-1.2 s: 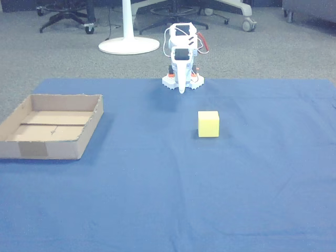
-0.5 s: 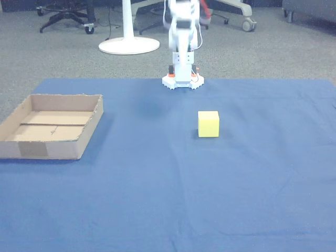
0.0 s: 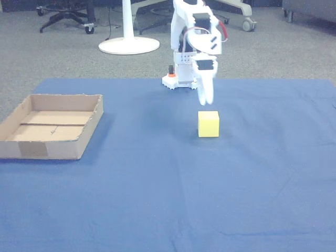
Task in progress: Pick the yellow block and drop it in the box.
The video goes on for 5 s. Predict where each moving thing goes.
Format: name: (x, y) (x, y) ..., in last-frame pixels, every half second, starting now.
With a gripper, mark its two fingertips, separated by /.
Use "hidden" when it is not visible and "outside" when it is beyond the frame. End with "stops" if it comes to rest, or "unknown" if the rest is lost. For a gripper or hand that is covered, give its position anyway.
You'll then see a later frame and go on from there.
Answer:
yellow block: (208, 124) (208, 124) (213, 121) (108, 7) (61, 86) (58, 122) stops
white robot gripper: (210, 103)/(203, 104) (206, 124)/(204, 122) (213, 127)/(209, 123) (100, 4)/(113, 11) (53, 76)/(69, 82) (109, 96)/(118, 98) (184, 82)/(184, 81) (185, 93)/(185, 91) (182, 93)/(182, 91) stops

